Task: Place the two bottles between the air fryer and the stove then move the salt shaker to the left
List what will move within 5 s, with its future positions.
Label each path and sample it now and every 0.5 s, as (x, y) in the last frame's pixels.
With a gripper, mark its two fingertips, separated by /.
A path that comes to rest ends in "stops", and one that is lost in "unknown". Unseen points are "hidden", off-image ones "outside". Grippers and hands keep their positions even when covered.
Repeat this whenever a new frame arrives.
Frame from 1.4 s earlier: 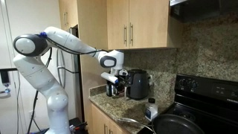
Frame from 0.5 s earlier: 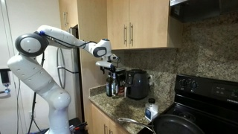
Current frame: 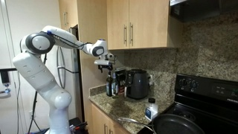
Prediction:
clear glass bottle with blue cap: (115, 85) (115, 85) (115, 85) (115, 85) (115, 85) (115, 85) (115, 85) (117, 84) (120, 83) (122, 79) (132, 79)
gripper: (110, 73)/(103, 73) (113, 69)/(107, 70) (117, 70)/(111, 69) (118, 71)/(112, 70) (118, 76)/(112, 75) (117, 77)/(113, 76) (115, 77)/(114, 77) (116, 76)/(115, 76) (120, 73)/(118, 73) (123, 67)/(121, 67) (133, 65)/(131, 65)

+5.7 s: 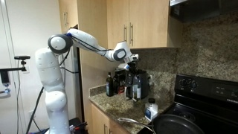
clear glass bottle with blue cap: (136, 89) (146, 90) (152, 91) (155, 91) (158, 91) stops
gripper: (138, 78)/(137, 77) (148, 80)/(146, 80) (150, 81)/(148, 80) (154, 81)/(153, 80) (159, 81)/(158, 80) (160, 82)/(159, 81) (160, 81)/(158, 79) (155, 82)/(151, 81) (145, 84)/(139, 83) (138, 84)/(132, 84) (129, 82)/(122, 81)

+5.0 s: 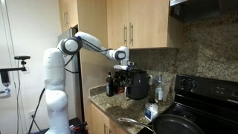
dark green oil bottle: (110, 86) (110, 86) (110, 86) (110, 86) (110, 86) (110, 86) (110, 86) (110, 86) (110, 86) (111, 86) (115, 87)
gripper: (129, 82)/(122, 81) (120, 73)/(112, 72) (111, 73)/(104, 71) (109, 72)/(102, 71) (113, 72)/(106, 72) (113, 72)/(107, 72) (114, 74)/(107, 74) (112, 74)/(108, 74) (111, 75)/(109, 75) (112, 74)/(110, 74) (114, 75)/(113, 75)

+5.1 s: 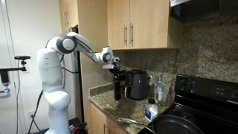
dark green oil bottle: (117, 88) (124, 91) (130, 94) (135, 93) (140, 93) (142, 94) (145, 94) (147, 93) (147, 92) (148, 91) (150, 91)
gripper: (117, 75)/(115, 75) (125, 76)/(123, 76) (132, 79)/(130, 78) (131, 80)/(129, 80) (140, 81)/(139, 80) (143, 81)/(142, 81) (147, 81)/(146, 80) (151, 80)/(150, 79) (151, 79)/(150, 78) (151, 78)/(150, 77) (155, 78)/(153, 78)

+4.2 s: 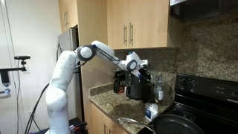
dark green oil bottle: (147, 92) (149, 91) (151, 91) stops
gripper: (150, 78)/(149, 78) (153, 78)/(152, 78) (155, 78)/(154, 78) (156, 80)/(153, 79) (153, 79)/(149, 76) (145, 83)/(141, 81) (145, 85)/(141, 83) (150, 96)/(150, 93) (150, 99)/(151, 96) (152, 103)/(153, 99) (153, 105)/(154, 102)

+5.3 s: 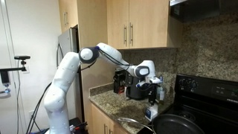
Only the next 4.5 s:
white salt shaker with black lid: (151, 110) (145, 103) (136, 97) (125, 93) (116, 91) (106, 89) (104, 88) (106, 89) stops
gripper: (153, 105)/(154, 102) (148, 98)/(148, 96) (135, 89)/(133, 87) (129, 89)/(127, 87) (115, 83)/(112, 82) (109, 84)/(106, 83) (106, 83)/(103, 82) (108, 85)/(105, 84) (108, 86)/(104, 85) (109, 84)/(104, 83)

